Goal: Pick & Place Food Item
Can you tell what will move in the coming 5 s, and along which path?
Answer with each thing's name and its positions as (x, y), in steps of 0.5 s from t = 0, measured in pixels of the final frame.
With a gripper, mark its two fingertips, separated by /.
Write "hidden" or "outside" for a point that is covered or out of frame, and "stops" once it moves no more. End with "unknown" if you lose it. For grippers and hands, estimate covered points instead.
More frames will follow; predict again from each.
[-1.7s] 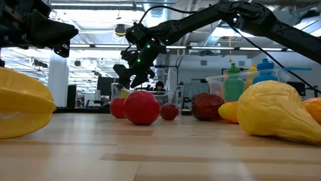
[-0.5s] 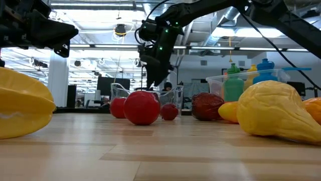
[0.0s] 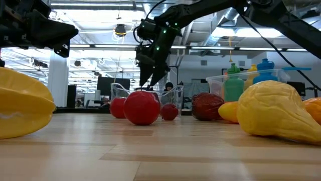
reddish-brown fruit: (152, 101) (157, 101) (160, 101) (163, 102) (166, 103) stops
robot's left gripper: (77, 31)/(74, 29) (77, 31)/(74, 29) (77, 31)/(74, 29) (77, 31)/(74, 29) (77, 31)/(74, 29) (77, 31)/(74, 29) (77, 31)/(74, 29) (77, 31)/(74, 29) (77, 26)/(74, 23) stops
robot's right gripper: (141, 87)/(151, 87) (145, 98)/(155, 98) (159, 99)/(167, 93) (161, 91)/(168, 85) (174, 39)/(179, 41) outside (221, 44)/(215, 50) (257, 83)/(240, 91) (273, 131)/(247, 125) (269, 133)/(248, 128) (216, 19)/(205, 38)

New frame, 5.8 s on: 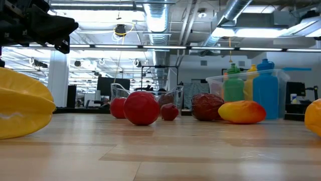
yellow pear-shaped fruit: hidden (170, 39) (165, 71) (166, 79) (168, 84) (169, 90) (166, 105) stops
robot's right gripper: outside (156, 36)/(169, 40) (154, 70)/(166, 70) (156, 79)/(169, 78) (157, 85)/(169, 85) (158, 88)/(172, 88) (160, 80)/(175, 79) (209, 34)/(219, 37) (246, 50)/(251, 54) (198, 80)/(203, 80) (195, 108)/(200, 107)

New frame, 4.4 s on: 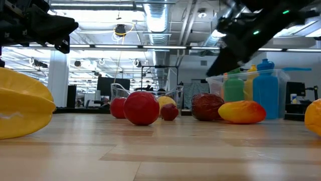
wrinkled dark red fruit: (208, 107) (206, 107) (205, 97) hidden hidden hidden hidden (195, 3) (174, 37) (152, 68) (149, 81)
robot's right gripper: (206, 76)/(212, 76) (195, 105)/(200, 104) (197, 102)/(200, 101) (186, 12)/(184, 26) outside outside outside outside/(202, 4) (167, 27)/(178, 34) (140, 64)/(152, 63) (141, 86)/(153, 84)

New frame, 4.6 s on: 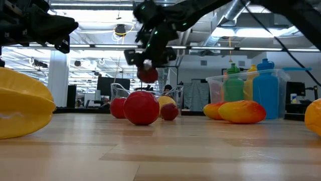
wrinkled dark red fruit: (147, 74) (149, 83) (150, 92) (150, 103) hidden hidden hidden hidden hidden hidden hidden
robot's right gripper: (139, 70)/(151, 69) (140, 88)/(151, 87) (142, 92)/(154, 91) (141, 93)/(157, 91) (140, 78)/(156, 75) (173, 17)/(186, 15) outside (264, 46)/(270, 54) (247, 49)/(246, 60) outside/(153, 20) (20, 17)/(47, 33)

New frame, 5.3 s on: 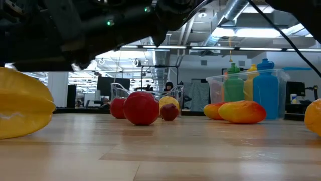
yellow starfruit: (15, 103) (15, 103) (16, 104) (18, 90) hidden hidden hidden hidden hidden hidden (138, 48)
robot's right gripper: outside/(12, 67) outside outside outside outside outside outside outside outside outside (137, 44)/(137, 44)

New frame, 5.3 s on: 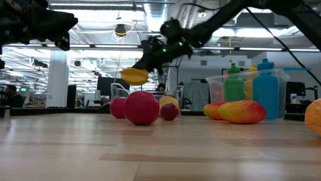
yellow starfruit: (134, 76) (132, 83) (130, 89) (129, 93) (130, 99) (130, 102) stops
robot's right gripper: (131, 68)/(131, 68) (127, 82)/(127, 82) (125, 82)/(125, 82) (124, 84)/(125, 84) (123, 96)/(124, 97) (123, 97)/(125, 98) (122, 94)/(126, 96) (158, 54)/(161, 58) (220, 16)/(219, 26) (291, 34)/(268, 52) outside/(276, 69)

